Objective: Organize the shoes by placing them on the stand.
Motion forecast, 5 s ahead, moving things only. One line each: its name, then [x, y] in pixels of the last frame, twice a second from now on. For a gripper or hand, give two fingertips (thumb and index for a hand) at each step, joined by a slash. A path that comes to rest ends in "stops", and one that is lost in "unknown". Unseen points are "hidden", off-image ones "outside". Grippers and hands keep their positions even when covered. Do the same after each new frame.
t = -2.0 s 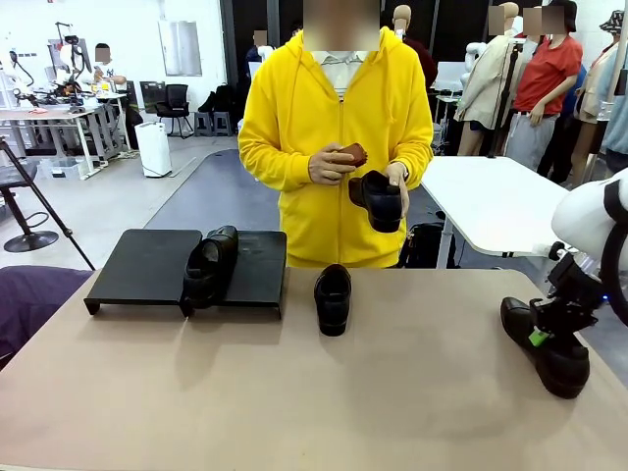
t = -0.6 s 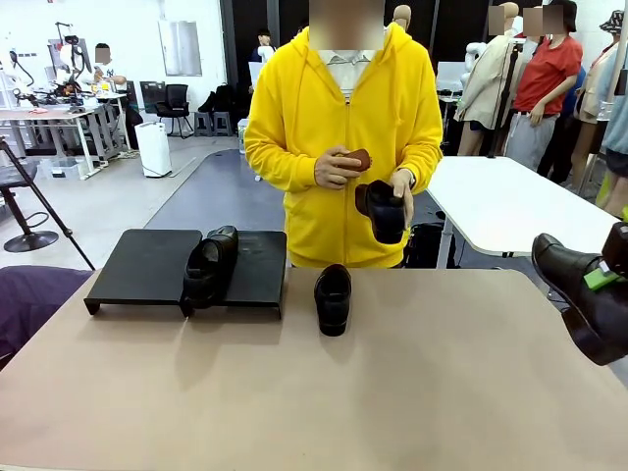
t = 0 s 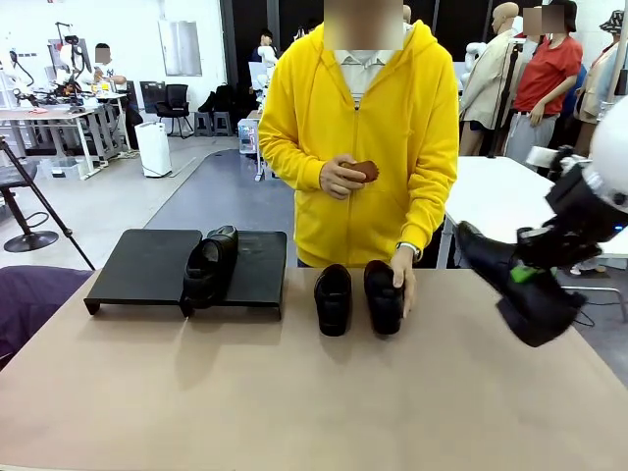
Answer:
black leather shoe with buckle: [518, 285] hidden [567, 316] [434, 344] [365, 354] [320, 358] [318, 381] [312, 391] [309, 394] stops
brown shoe brush: [360, 172] [364, 173] [363, 171] [336, 243] hidden hidden hidden hidden hidden hidden hidden
hand on the left: [355, 161]/[366, 177] [360, 163]/[371, 177] [360, 160]/[373, 175] [333, 237]/[334, 249] outside outside outside outside outside [305, 284]/[299, 296] [307, 281]/[301, 293]
hand on the right: [397, 286]/[405, 315] [405, 282]/[413, 312] [390, 260]/[396, 270] outside outside outside outside outside outside outside [422, 274]/[426, 288]
robot's right gripper: [518, 277]/[516, 277] outside [585, 294]/[583, 294] [410, 334]/[408, 334] [313, 339]/[311, 339] [303, 345]/[301, 345] [304, 375]/[302, 375] [296, 380]/[294, 380] [294, 366]/[268, 362] [415, 342]/[367, 322] [583, 313]/[549, 267]

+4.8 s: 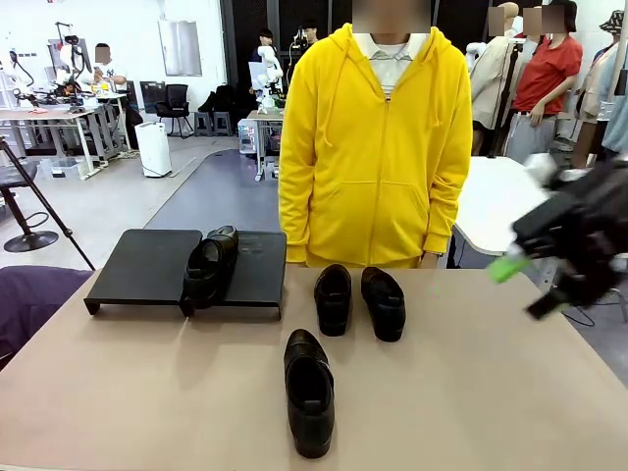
hand on the right: [420, 274]/[425, 287] [424, 275]/[429, 288] [425, 274]/[430, 287] [418, 274]/[423, 287] [412, 272]/[417, 286] [405, 270]/[412, 284] stops
robot's left gripper: outside outside outside outside [99, 260]/[65, 286] [278, 374]/[221, 387] [304, 377]/[247, 391] [311, 374]/[255, 389] [298, 379]/[248, 394] [292, 382]/[248, 394] [289, 386]/[269, 390]
robot's right gripper: [529, 318]/[492, 280] [623, 298]/[592, 247] [624, 302]/[591, 251] stops

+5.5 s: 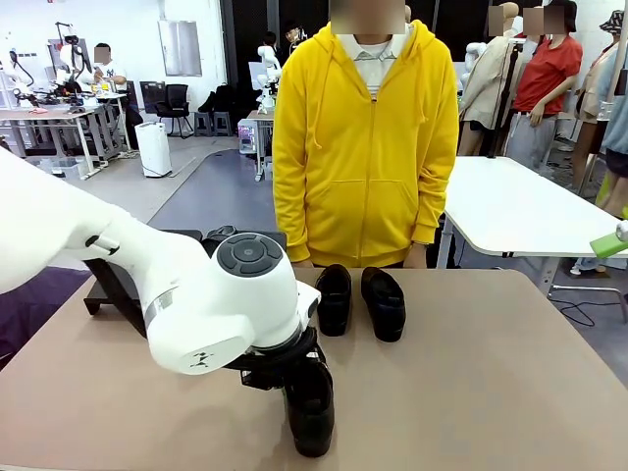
black leather shoe with buckle: [309, 394] [310, 345] [244, 278] [236, 274] [249, 266] [257, 244] [260, 243] [266, 250] [270, 253] stops
robot's left gripper: [287, 387]/[285, 387] [287, 334]/[284, 335] [209, 263]/[207, 264] [220, 274]/[218, 275] [229, 273]/[227, 273] [245, 242]/[244, 242] [229, 229]/[227, 229] [255, 251]/[253, 251] [255, 251]/[253, 251] [259, 241]/[243, 243] [269, 226]/[236, 229]

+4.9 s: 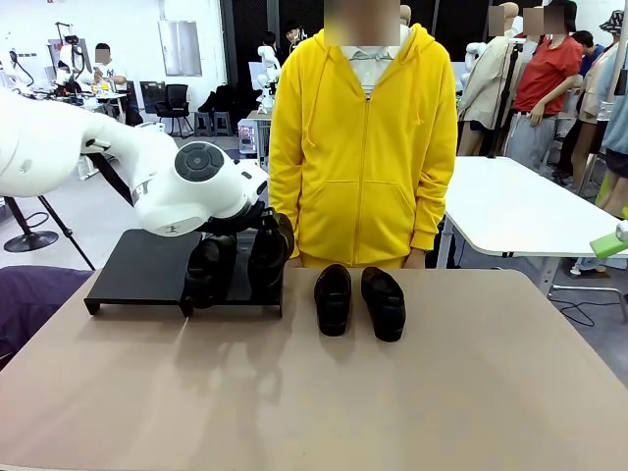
robot's left gripper: [267, 232]/[237, 235] [277, 219]/[240, 222] [253, 196]/[214, 201] [77, 208]/[46, 232] [27, 289]/outside [44, 264]/[8, 295] stops
robot's right gripper: [623, 304]/[590, 253] [623, 304]/[590, 253] [623, 304]/[590, 253] [623, 304]/[590, 253] [623, 304]/[590, 253] [623, 304]/[590, 253] [623, 304]/[590, 253] [490, 296]/[444, 268] [400, 297]/[353, 283] [398, 296]/[353, 284] [371, 287]/[331, 274]

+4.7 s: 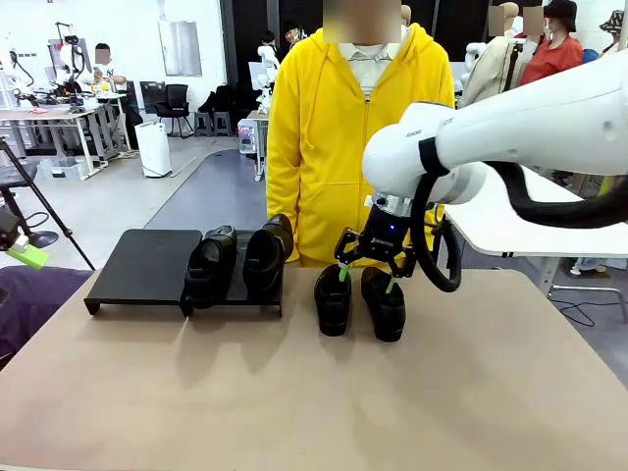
black leather shoe with strap: [333, 299] [333, 299] [333, 299] [333, 299] [332, 299] [331, 299] [332, 294] [350, 315] [369, 336] [348, 350] [309, 369]
robot's right gripper: [386, 291]/[344, 279] [366, 287]/[327, 275] [371, 292]/[334, 282] [367, 296]/[331, 286] [361, 300]/[335, 292] [350, 299]/[342, 298] [349, 288]/[347, 287] [361, 262]/[359, 261] [406, 333]/[404, 333] [406, 338]/[404, 337] [334, 375]/[332, 375]

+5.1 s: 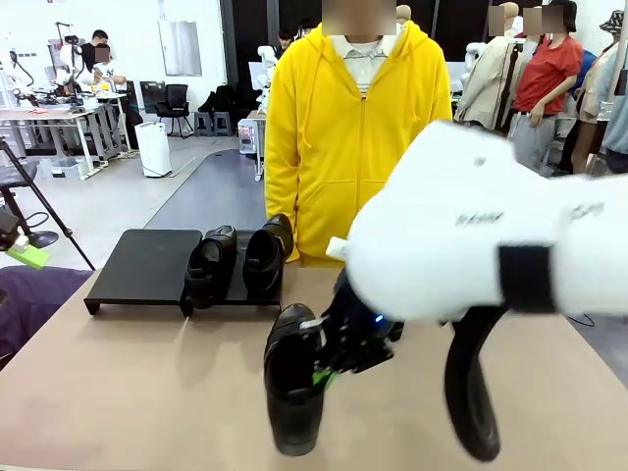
black leather shoe with strap: [294, 378] [259, 395] [260, 401] [261, 407] stops
hand on the right: outside outside outside outside outside [407, 270]/[413, 284] [411, 271]/[417, 285] [416, 273]/[422, 287] [419, 275]/[425, 288] [416, 271]/[422, 286] [412, 268]/[420, 283]
robot's left gripper: [42, 264]/[5, 294] [41, 264]/[5, 294] [41, 264]/[5, 295] [41, 264]/[5, 295] [41, 264]/[5, 295] [41, 264]/[5, 295] [41, 264]/[5, 295] [41, 264]/[5, 295] [41, 264]/[5, 295] [177, 295]/[124, 331] [342, 373]/[280, 388]
robot's right gripper: [320, 387]/[317, 386] [281, 405]/[279, 404] [274, 410]/[271, 409] [280, 409]/[252, 401] [339, 403]/[280, 387] [583, 352]/[541, 333] [601, 348]/[572, 319] [608, 348]/[580, 318] stops

